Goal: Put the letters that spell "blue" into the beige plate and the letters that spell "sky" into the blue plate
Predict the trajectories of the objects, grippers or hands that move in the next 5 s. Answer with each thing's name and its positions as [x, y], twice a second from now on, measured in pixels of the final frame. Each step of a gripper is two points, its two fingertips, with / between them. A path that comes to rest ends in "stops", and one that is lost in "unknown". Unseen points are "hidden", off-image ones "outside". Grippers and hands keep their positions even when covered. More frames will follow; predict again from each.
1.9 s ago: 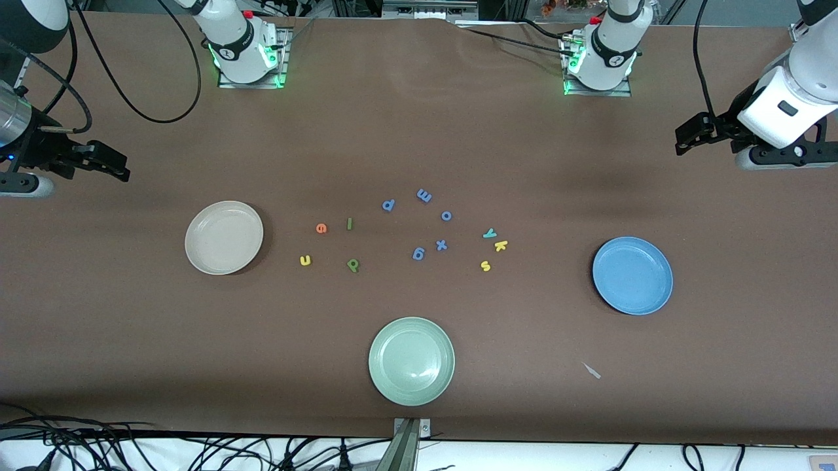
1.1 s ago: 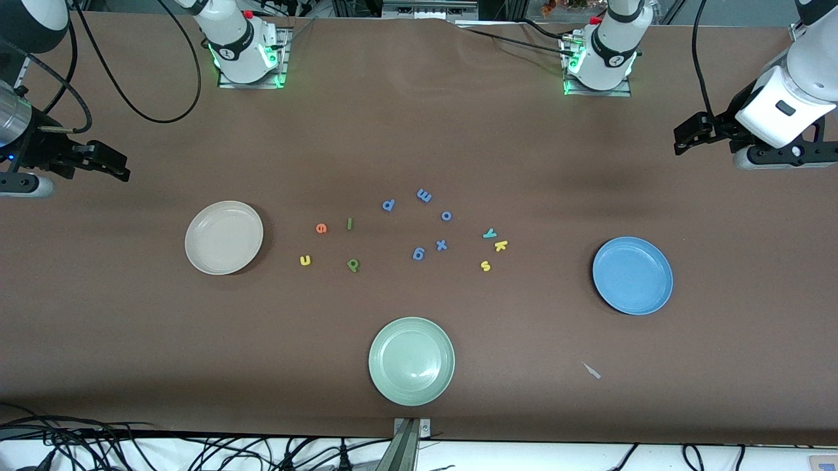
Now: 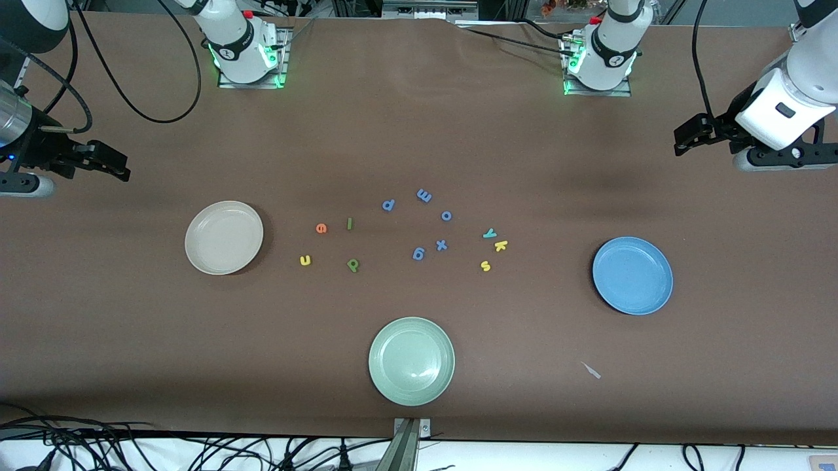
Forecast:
robot's left gripper: [677, 150]/[728, 148] [676, 149]/[727, 148] [664, 147]/[716, 147] [657, 146]/[709, 147] [658, 146]/[711, 148] [648, 153]/[700, 156] [630, 156]/[679, 160] [580, 198]/[623, 205] [522, 227]/[559, 235] [493, 235]/[526, 240] [489, 240]/[518, 244]
robot's right gripper: [76, 174]/[126, 177] [77, 174]/[127, 176] [77, 174]/[127, 176] [78, 174]/[128, 176] [80, 175]/[129, 177] [83, 176]/[132, 178] [105, 187]/[153, 185] [163, 215]/[207, 209] [226, 244]/[267, 238] [264, 260]/[301, 254] [282, 262]/[316, 256]

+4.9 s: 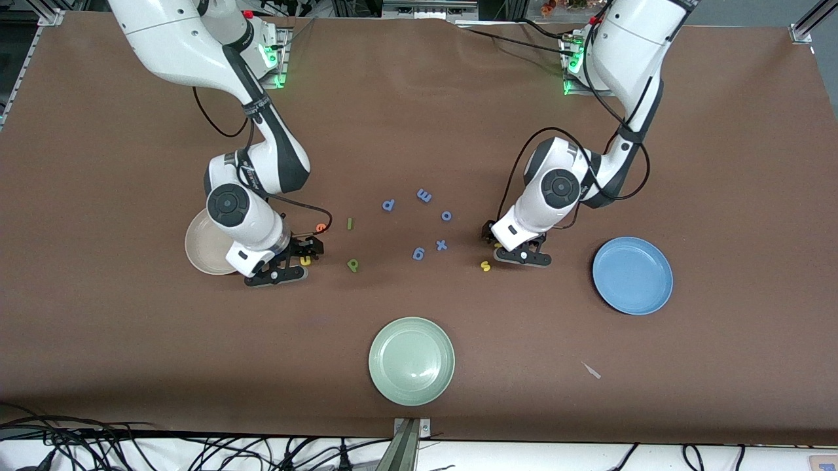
yellow letter u: [305, 260] [305, 260] [305, 260] [305, 260] hidden hidden hidden [237, 239] hidden [237, 239] [237, 239]
yellow letter k: [500, 246] hidden [496, 271] stops
robot's left gripper: [490, 239]/[519, 244] [493, 242]/[513, 245] [499, 245]/[505, 246] [492, 253]/[514, 257] [465, 225]/[494, 231] [477, 227]/[506, 233] [478, 226]/[508, 232] [483, 227]/[503, 231] [484, 227]/[499, 230] [487, 228]/[494, 229] [496, 236]/[503, 237]
robot's right gripper: [280, 262]/[315, 256] [284, 258]/[317, 253] [290, 258]/[319, 253] [299, 259]/[311, 257] [300, 261]/[309, 260] [266, 257]/[275, 254] [217, 239]/[226, 236] [218, 237]/[241, 229] [255, 232]/[290, 226] [284, 230]/[318, 228] [299, 230]/[332, 229]

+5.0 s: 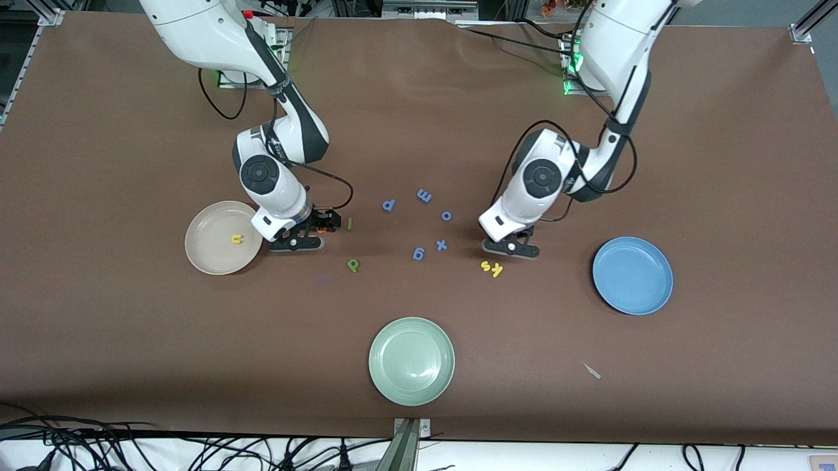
orange letter e: [321, 228] [321, 228] [321, 228] [318, 231] hidden hidden hidden hidden [223, 232] stops
robot's left gripper: [494, 234]/[501, 235] [542, 243]/[551, 244] [493, 232]/[516, 235] [480, 236]/[502, 239] [485, 238]/[498, 240] [485, 242]/[498, 243] [493, 272]/[520, 274] [489, 280]/[515, 281] [488, 280]/[514, 280] [487, 274]/[509, 275] [488, 273]/[506, 275]
robot's right gripper: [299, 230]/[332, 229] [303, 229]/[332, 228] [311, 231]/[327, 230] [313, 233]/[323, 232] [259, 236]/[270, 235] [218, 237]/[235, 235] [238, 235]/[274, 231] [290, 227]/[324, 228] [327, 221]/[360, 225] [333, 218]/[362, 221] [345, 220]/[350, 221]

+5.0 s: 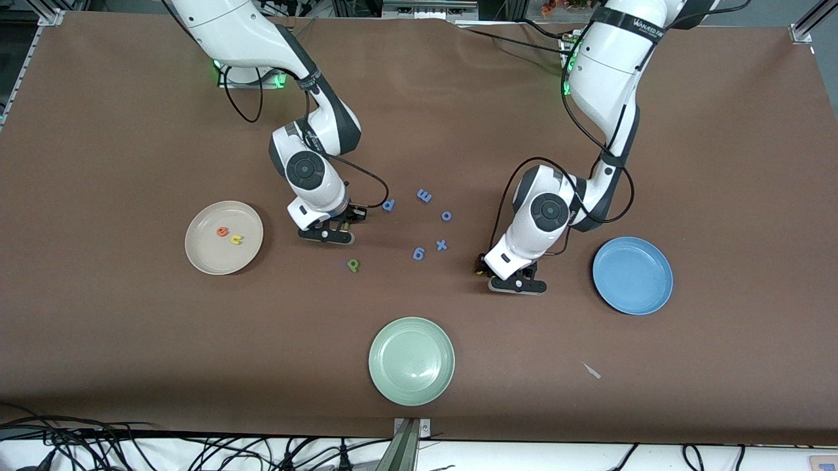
green letter l: [350, 224] [342, 229] [284, 234] hidden hidden hidden [224, 243] stops
yellow letter k: hidden hidden hidden [500, 280] [500, 280] [500, 280] [500, 280] hidden hidden hidden [598, 271]
robot's left gripper: [488, 273]/[506, 275] [490, 273]/[502, 274] [494, 273]/[505, 274] [508, 276]/[520, 277] [498, 270]/[512, 271] [491, 273]/[506, 274] [490, 275]/[506, 276] [490, 275]/[508, 276] [497, 277]/[504, 278] [506, 279]/[510, 280] [587, 268]/[590, 269]
robot's right gripper: [344, 220]/[350, 221] [338, 223]/[341, 224] [284, 228]/[287, 227] [227, 231]/[231, 231] [220, 239]/[249, 235] [279, 251]/[314, 249] [315, 254]/[350, 256] [331, 255]/[365, 257] [333, 261]/[366, 262] [340, 262]/[362, 263] [347, 263]/[358, 263]

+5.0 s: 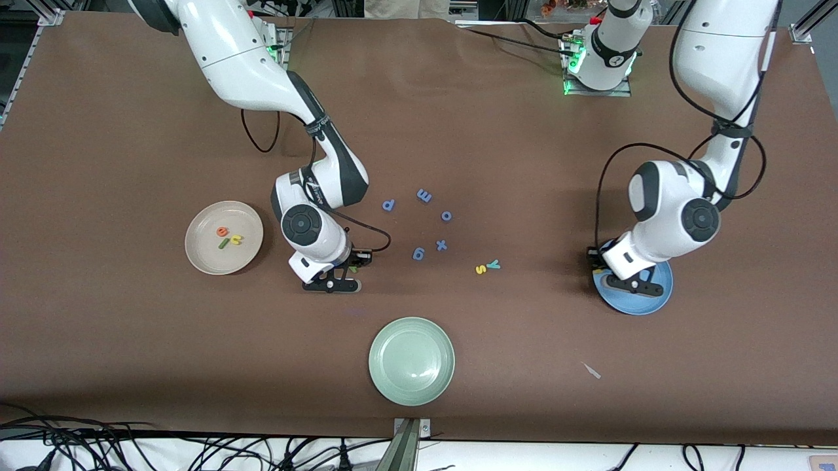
green letter b: [354, 266] [352, 267] [298, 257] [250, 242] stops
robot's left gripper: [592, 266]/[596, 267] [607, 264]/[621, 268] [525, 252]/[557, 267] [479, 247]/[507, 263] [479, 254]/[504, 269] [481, 258]/[502, 271] [482, 260]/[493, 268] stops
robot's right gripper: [347, 263]/[358, 263] [345, 262]/[356, 262] [291, 256]/[303, 254] [234, 241]/[246, 239] [220, 234]/[244, 230] [201, 220]/[240, 214] [160, 204]/[205, 198] [123, 182]/[171, 177] [97, 182]/[146, 179] [86, 189]/[136, 187] [81, 191]/[130, 190]

